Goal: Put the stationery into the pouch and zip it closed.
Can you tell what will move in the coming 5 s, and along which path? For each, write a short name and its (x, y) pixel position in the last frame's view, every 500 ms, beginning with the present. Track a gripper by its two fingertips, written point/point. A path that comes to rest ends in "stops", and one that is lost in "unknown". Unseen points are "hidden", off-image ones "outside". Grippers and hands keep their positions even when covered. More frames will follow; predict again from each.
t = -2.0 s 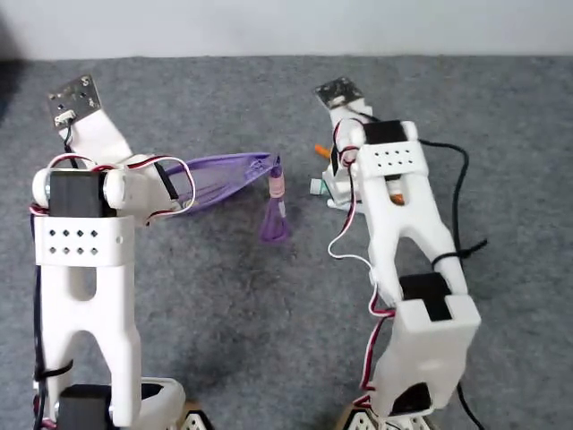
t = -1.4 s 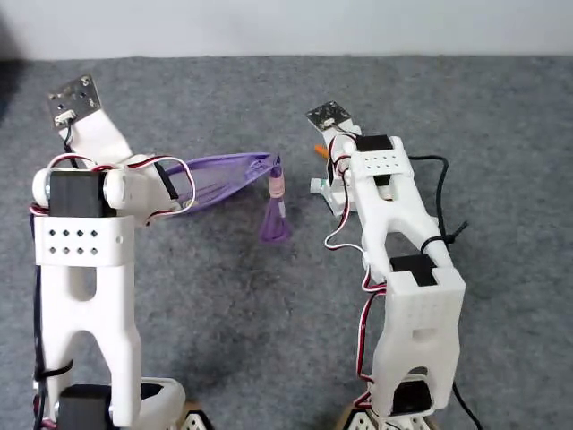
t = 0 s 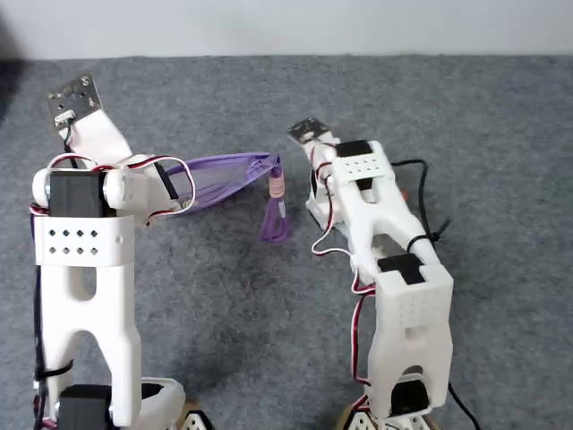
cream and white pen: (369, 229) (377, 242) (379, 259) (328, 234) (264, 171) (233, 151) (201, 131) (216, 150) (200, 190) (195, 199) (195, 199)
right gripper: (346, 205)/(355, 201) (350, 206)/(358, 202) (353, 211)/(362, 206) (311, 175)/(325, 171) (246, 107)/(265, 102) (204, 98)/(222, 89) (162, 89)/(178, 77) (196, 122)/(210, 112) (230, 147)/(272, 121) (290, 163)/(333, 144) (356, 178)/(393, 173)

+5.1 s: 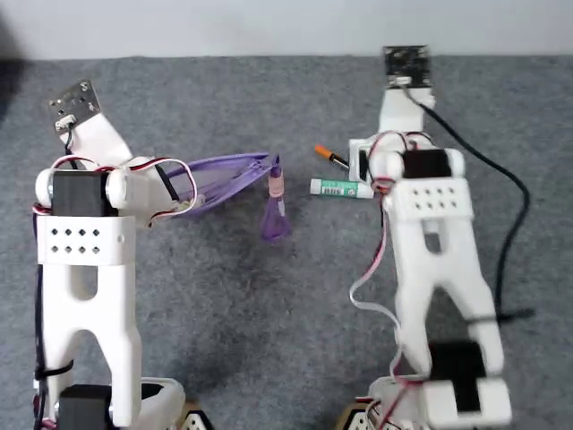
green and white glue stick: (342, 188) hidden hidden (346, 207) (358, 203) (318, 178) (264, 148) (209, 117) (193, 137) (190, 147) (195, 149)
right gripper: (369, 181)/(405, 179) (342, 189)/(376, 179) (322, 196)/(353, 181) (329, 198)/(347, 189) (344, 190)/(361, 183) (300, 163)/(321, 155) (241, 133)/(266, 122) (182, 102)/(211, 90) (167, 123)/(193, 109) (169, 133)/(196, 117) (181, 142)/(209, 123)

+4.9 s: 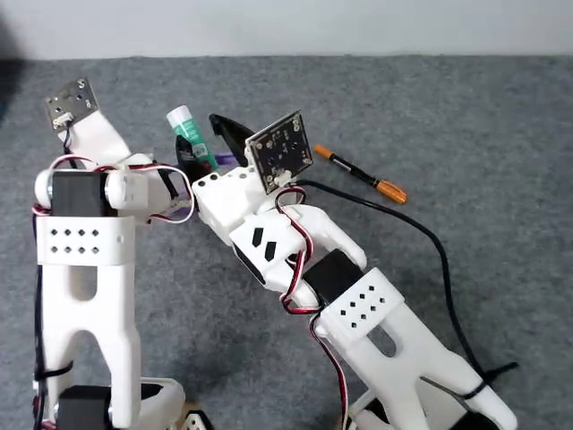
green and white glue stick: (195, 149) (195, 151) (197, 154) (217, 236) (240, 340) (253, 371) (261, 391) (261, 391) (261, 391) (264, 385) (276, 386)
right gripper: (179, 136)/(211, 116) (191, 164)/(200, 154) (213, 182)/(219, 174) (221, 192)/(227, 184) (226, 201)/(232, 193) (268, 288)/(288, 275) (269, 350)/(300, 335) (240, 367)/(273, 352) (235, 373)/(272, 356) (245, 367)/(267, 357) (257, 365)/(274, 358)

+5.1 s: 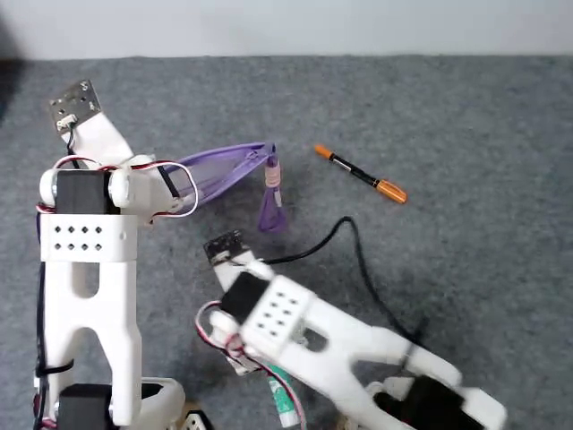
green and white glue stick: (278, 386) (265, 288) (218, 171) (200, 137) (209, 156) (205, 167) (212, 176) (202, 187) stops
right gripper: (260, 365)/(277, 358) (249, 261)/(277, 254) (203, 146)/(235, 131) (179, 112)/(206, 95) (194, 133)/(219, 116) (186, 143)/(211, 123) (222, 140)/(253, 119) (322, 121)/(350, 113) (351, 172)/(383, 164) (345, 176)/(373, 162) (343, 180)/(358, 170)

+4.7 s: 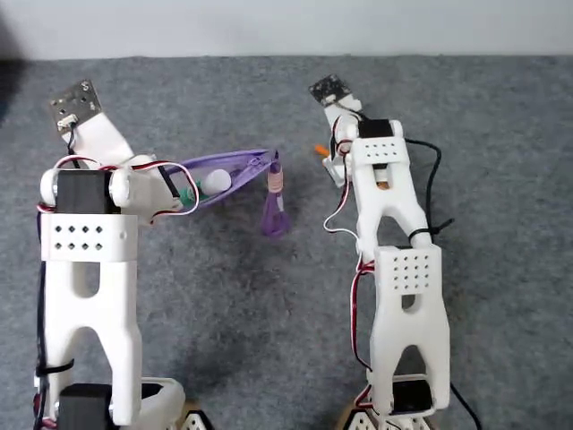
orange and black marker: (361, 174) (356, 189) (321, 171) (287, 153) (252, 134) (253, 151) (254, 168) (267, 234) (231, 163) (202, 137) (214, 135)
right gripper: (342, 179)/(367, 164) (343, 180)/(352, 174) (309, 162)/(320, 156) (274, 144)/(287, 137) (240, 125)/(255, 119) (239, 134)/(257, 129) (238, 143)/(258, 138) (249, 212)/(269, 205) (216, 148)/(234, 139) (186, 127)/(202, 117) (200, 130)/(215, 120)

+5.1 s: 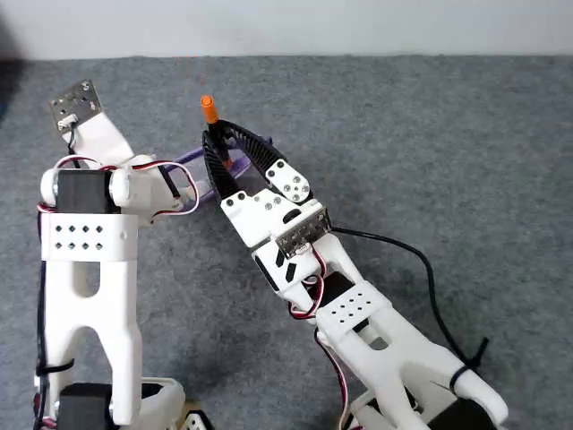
purple mesh zipper pouch: (206, 175) (208, 182) (206, 180) (206, 180) (206, 180) (206, 180) (231, 175) (272, 168) (315, 173) (360, 199) (360, 185)
cream and white pen: (192, 192) (194, 193) (197, 189) (197, 189) (197, 189) (197, 189) hidden hidden hidden (355, 215) hidden
orange and black marker: (218, 135) (224, 183) (210, 187) (210, 187) (210, 187) (210, 187) hidden hidden hidden (345, 224) hidden
left gripper: (152, 205)/(150, 198) (156, 204)/(154, 197) (153, 205)/(151, 198) (153, 205)/(151, 198) (153, 205)/(151, 198) (153, 205)/(151, 198) (195, 180)/(193, 173) (264, 139)/(261, 132) (329, 127)/(326, 119) (386, 157)/(383, 150) (380, 158)/(377, 152)
right gripper: (205, 132)/(220, 122) (215, 161)/(245, 133) (264, 182)/(293, 164) (274, 191)/(301, 175) (265, 179)/(287, 168) (263, 176)/(282, 168) (265, 206)/(283, 198) (269, 258)/(289, 249) (276, 296)/(298, 286) (288, 312)/(311, 302) (278, 269)/(302, 259)

